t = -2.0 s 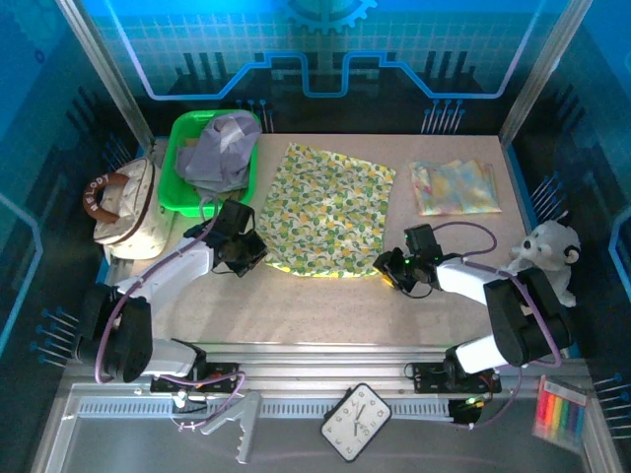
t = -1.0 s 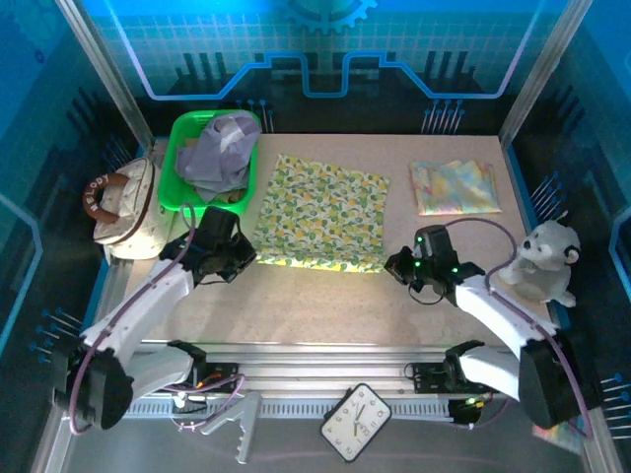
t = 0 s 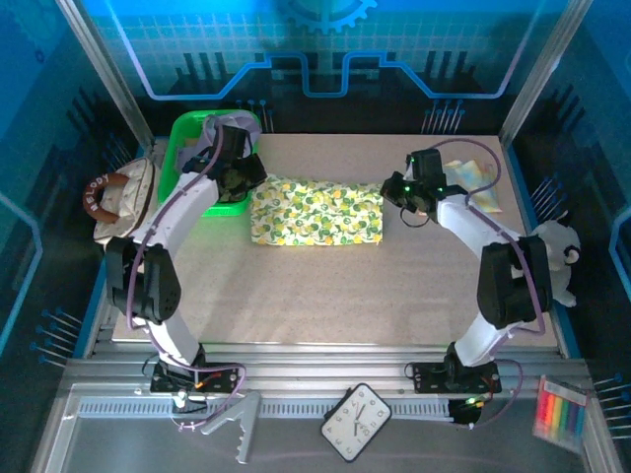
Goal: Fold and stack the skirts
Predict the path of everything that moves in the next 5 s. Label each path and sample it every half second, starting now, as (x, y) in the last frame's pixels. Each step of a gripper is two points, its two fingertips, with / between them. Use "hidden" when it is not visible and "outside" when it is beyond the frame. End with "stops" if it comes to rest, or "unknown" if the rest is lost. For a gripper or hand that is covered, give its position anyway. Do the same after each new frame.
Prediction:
lemon-print skirt: (317, 213) (317, 211) (317, 209) (317, 209) (317, 208) (319, 219) (320, 228) (320, 228) (320, 228) (320, 228) (326, 228)
robot's left gripper: (258, 178)/(258, 178) (265, 172)/(265, 171) (268, 182)/(269, 182) (262, 182)/(289, 168) (287, 216)/(311, 198) (282, 250)/(306, 230) (289, 217)/(313, 196) (309, 195)/(320, 169) (298, 204)/(311, 179) (292, 197)/(309, 174) (286, 202)/(306, 181)
robot's right gripper: (383, 190)/(384, 191) (383, 187)/(383, 187) (381, 197)/(382, 197) (377, 182)/(398, 198) (339, 202)/(361, 220) (346, 229)/(369, 246) (341, 196)/(362, 214) (332, 178)/(343, 203) (340, 177)/(350, 202) (345, 163)/(357, 187) (346, 172)/(358, 195)

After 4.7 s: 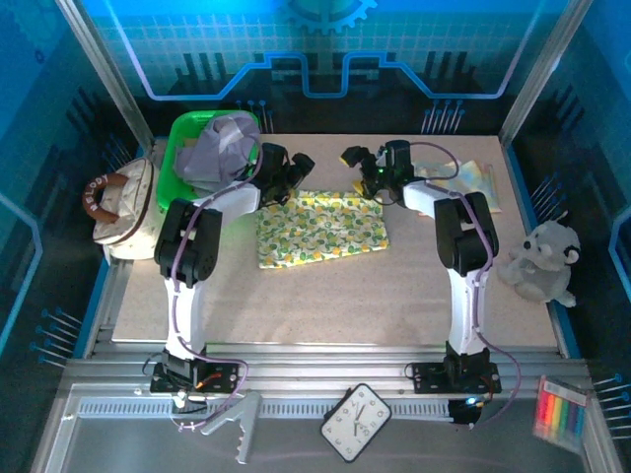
lemon-print skirt: (320, 228) (328, 228) (336, 229) (339, 230) (335, 229) stops
robot's left gripper: (290, 191)/(308, 168) (292, 202)/(313, 181) (295, 189)/(319, 170) (279, 234)/(305, 217) (271, 229)/(299, 217) (270, 230)/(299, 218) (281, 221)/(309, 205) (280, 249)/(307, 233) (278, 243)/(305, 226) (316, 231)/(318, 230) (334, 253)/(334, 253)
robot's right gripper: (341, 159)/(352, 183) (357, 179)/(370, 203) (367, 178)/(388, 198) (376, 196)/(402, 212) (371, 214)/(399, 225) (360, 210)/(389, 218) (386, 226)/(411, 245) (383, 244)/(401, 267) (379, 243)/(389, 261) (379, 239)/(388, 256) (379, 238)/(385, 250)

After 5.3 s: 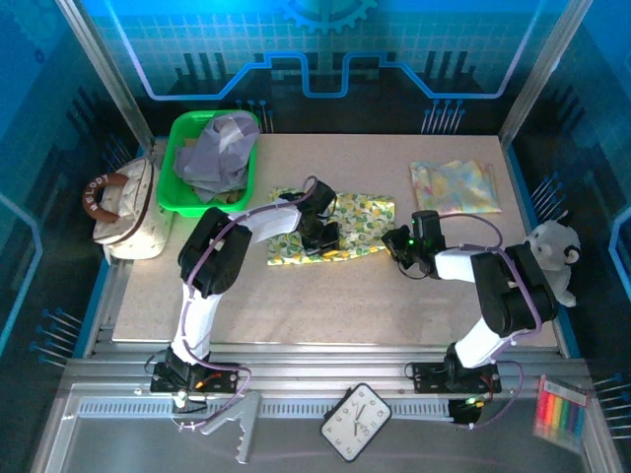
lemon-print skirt: (330, 228) (324, 228) (328, 230) (327, 231) (322, 231) (319, 233) (318, 234) (319, 236) (320, 237) (324, 244) (326, 249)
robot's left gripper: (334, 254)/(335, 254) (333, 253)/(336, 252) (281, 232)/(290, 227) (286, 242)/(288, 241) (288, 241)/(291, 240) (285, 248)/(285, 248) (286, 248)/(286, 248) (281, 248)/(284, 246) (276, 240)/(280, 237) (286, 241)/(291, 238) (295, 225)/(306, 219)
robot's right gripper: (383, 239)/(385, 244) (371, 227)/(372, 227) (383, 236)/(384, 237) (387, 230)/(388, 230) (322, 229)/(323, 228) (317, 242)/(317, 241) (311, 251)/(311, 250) (306, 267)/(314, 256) (334, 209)/(334, 209) (346, 247)/(347, 247) (340, 226)/(353, 226)

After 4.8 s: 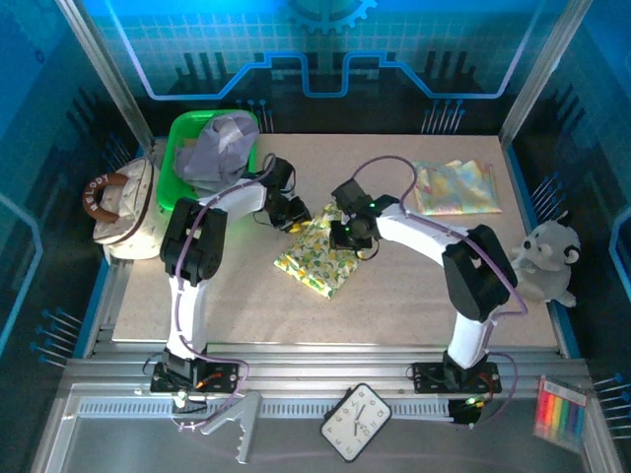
lemon-print skirt: (326, 249) (326, 250) (323, 257) (314, 262) (313, 262) (312, 261) (311, 260) (309, 259) (305, 259) (301, 258) (300, 256)
robot's left gripper: (300, 228)/(307, 225) (279, 232)/(301, 219) (271, 262)/(297, 242) (264, 259)/(289, 245) (263, 268)/(282, 257) (269, 265)/(272, 263) (266, 271)/(270, 268) (259, 256)/(267, 249) (295, 258)/(301, 252) (280, 262)/(294, 251) (278, 257)/(295, 244)
robot's right gripper: (335, 245)/(342, 245) (341, 222)/(356, 220) (342, 249)/(364, 256) (342, 232)/(358, 232) (323, 240)/(336, 235) (323, 230)/(323, 230) (314, 230)/(328, 226) (334, 223)/(334, 223) (325, 236)/(325, 236) (332, 239)/(332, 239) (325, 268)/(328, 268)

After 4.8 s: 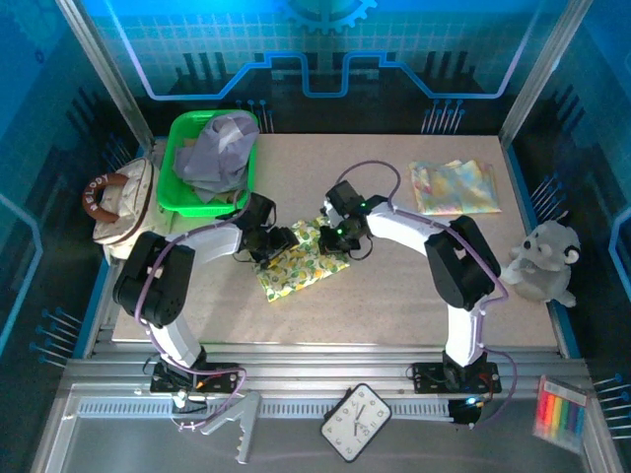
lemon-print skirt: (299, 258) (302, 252) (302, 252) (300, 254) (301, 253) (302, 252) (312, 246) (367, 212) (403, 191) (415, 183) (421, 178)
robot's left gripper: (277, 260)/(293, 248) (281, 248)/(300, 236) (283, 248)/(305, 227) (276, 270)/(297, 246) (277, 269)/(297, 245) (277, 268)/(297, 244) (283, 262)/(299, 238) (280, 240)/(295, 215) stops
robot's right gripper: (322, 253)/(324, 253) (322, 268)/(328, 270) (328, 235)/(353, 245) (321, 242)/(344, 248) (316, 240)/(333, 248) (322, 249)/(323, 250) (336, 241)/(336, 241) (387, 203)/(387, 202) (423, 173)/(424, 172) (432, 160)/(433, 159) (434, 157)/(435, 156)

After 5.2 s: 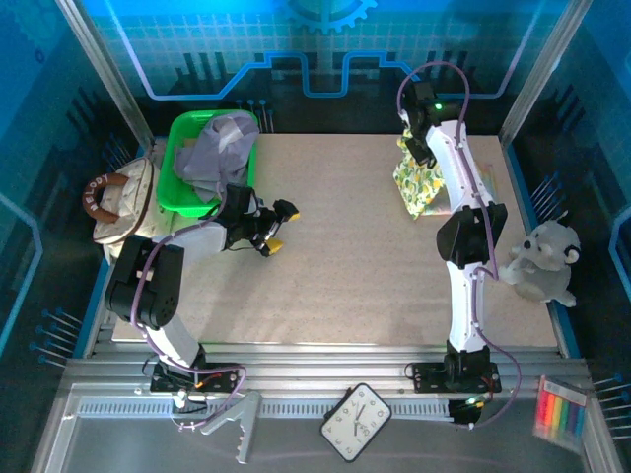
lemon-print skirt: (423, 175) (434, 183) (443, 187) (446, 188) (447, 189) stops
robot's left gripper: (282, 243)/(297, 218) (282, 243)/(297, 218) (281, 245)/(296, 220) (279, 248)/(295, 222) (279, 248)/(295, 222) (279, 248)/(296, 223) (277, 242)/(295, 218) (276, 243)/(295, 219) (276, 243)/(295, 219) (249, 209)/(273, 186) (201, 176)/(229, 159)
robot's right gripper: (433, 153)/(434, 153) (450, 157)/(451, 157) (468, 178)/(468, 178) (473, 177)/(487, 175) (448, 169)/(472, 175) (450, 199)/(472, 211) (453, 179)/(481, 195) (432, 174)/(458, 185) (444, 172)/(461, 179) (437, 185)/(451, 194) (452, 168)/(485, 185)

